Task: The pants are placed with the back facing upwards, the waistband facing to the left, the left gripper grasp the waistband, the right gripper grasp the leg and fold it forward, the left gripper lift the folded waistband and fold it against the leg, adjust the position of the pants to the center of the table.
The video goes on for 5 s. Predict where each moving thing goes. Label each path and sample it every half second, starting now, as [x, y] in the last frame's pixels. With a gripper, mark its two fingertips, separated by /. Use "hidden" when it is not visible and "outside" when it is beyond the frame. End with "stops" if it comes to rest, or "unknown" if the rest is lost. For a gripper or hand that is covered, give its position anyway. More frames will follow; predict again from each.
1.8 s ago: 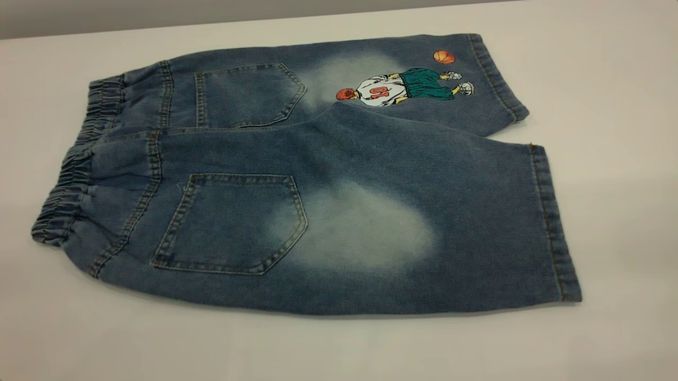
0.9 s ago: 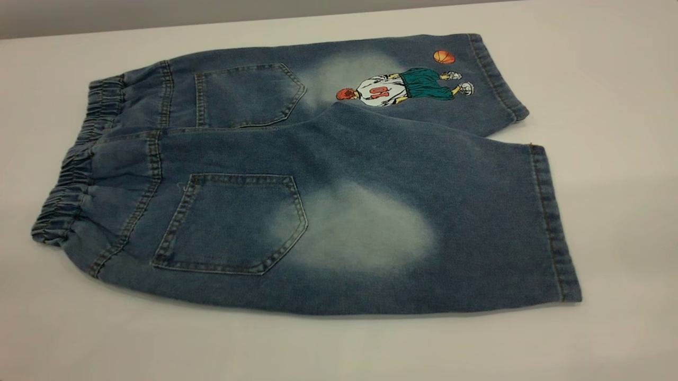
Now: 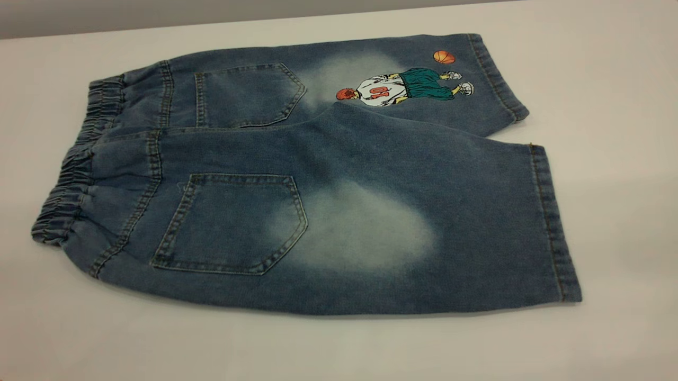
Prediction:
robot's right gripper: outside outside outside outside [545, 76]/[572, 109] [563, 157]/[578, 192] [570, 278]/[593, 316] [553, 292]/[576, 329] [541, 284]/[562, 320] [530, 236]/[547, 268] [518, 187]/[526, 225]

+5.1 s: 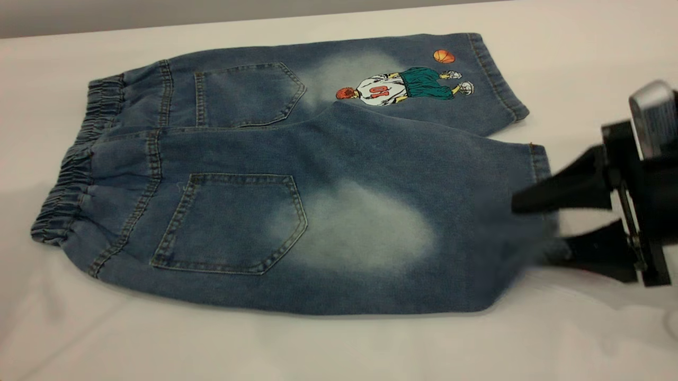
blue denim shorts: [308, 178] [311, 179] [308, 176] [308, 167] [304, 167] stops
robot's left gripper: outside outside outside outside outside/[25, 130] [18, 226]/[59, 218] [33, 232]/[71, 229] [39, 243]/[76, 240] [45, 240]/[82, 234] [53, 238]/[78, 233] [56, 237]/[63, 236]
robot's right gripper: [522, 208]/[534, 244] [534, 245]/[547, 267] [537, 223]/[538, 224] [550, 176]/[550, 177] [526, 163]/[527, 164] stops

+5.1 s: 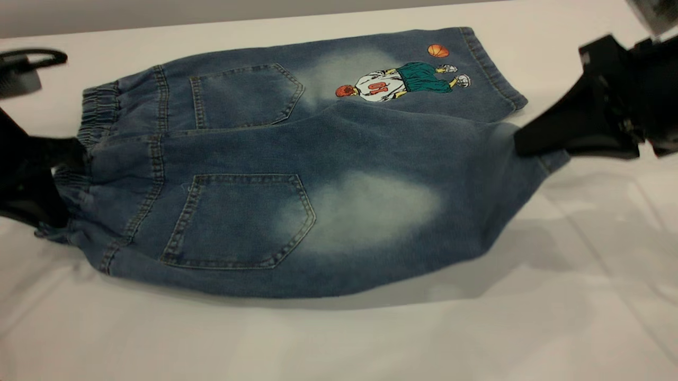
blue denim shorts: [301, 163] [298, 136] [295, 109] [296, 92] [300, 87] [305, 82] [307, 81] [305, 86] [305, 86] [311, 85] [338, 81]
robot's left gripper: [52, 227]/[59, 226] [50, 174]/[57, 173] [57, 88]/[63, 87] [75, 53]/[81, 52] [100, 32]/[105, 31] [117, 40]/[122, 39] [102, 35]/[134, 28] outside [36, 41]/[78, 35] [84, 97]/[122, 88] [147, 94]/[176, 77]
robot's right gripper: [525, 147]/[526, 147] [517, 68]/[518, 68] [528, 29]/[529, 30] [510, 17]/[511, 18] [500, 14]/[501, 14] [502, 30]/[504, 31] [490, 22]/[514, 31] outside [452, 3]/[481, 10] stops

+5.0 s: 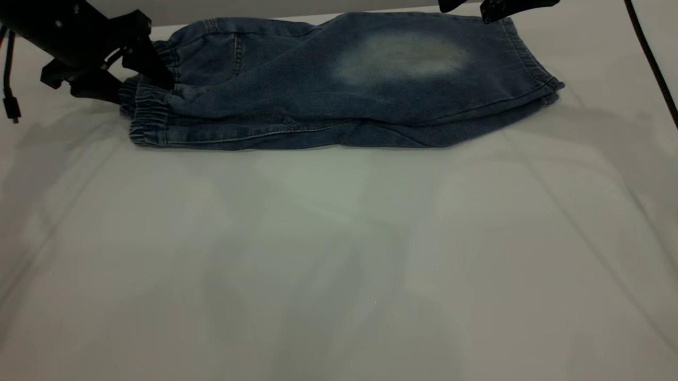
blue denim shorts: [338, 81] [338, 81] [334, 75] [328, 71] [332, 80] [352, 76] [373, 70] [380, 68] [388, 68] [398, 69] [413, 74]
robot's left gripper: [147, 94]/[176, 77] [162, 86]/[167, 83] [159, 63]/[163, 60] outside outside outside outside outside outside outside outside
robot's right gripper: [451, 6]/[480, 13] [413, 21]/[441, 21] [423, 74]/[450, 71] [404, 120]/[429, 117] [384, 51]/[410, 46] [449, 77]/[475, 65] [445, 97]/[471, 86] [437, 97]/[464, 87] [451, 5]/outside outside outside

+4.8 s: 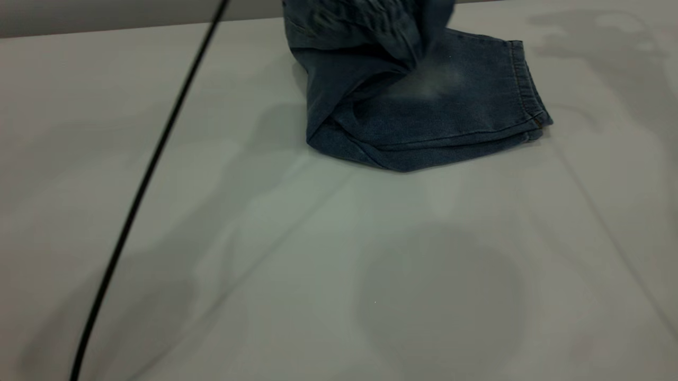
blue denim shorts: [406, 72] [423, 76] [427, 81] [431, 85] [426, 90] [405, 110] [383, 130] stops
robot's left gripper: outside outside outside [456, 18]/[490, 24] [443, 52]/[475, 62] [406, 94]/[431, 112] [342, 152]/[362, 171] [377, 51]/[403, 65] outside outside outside

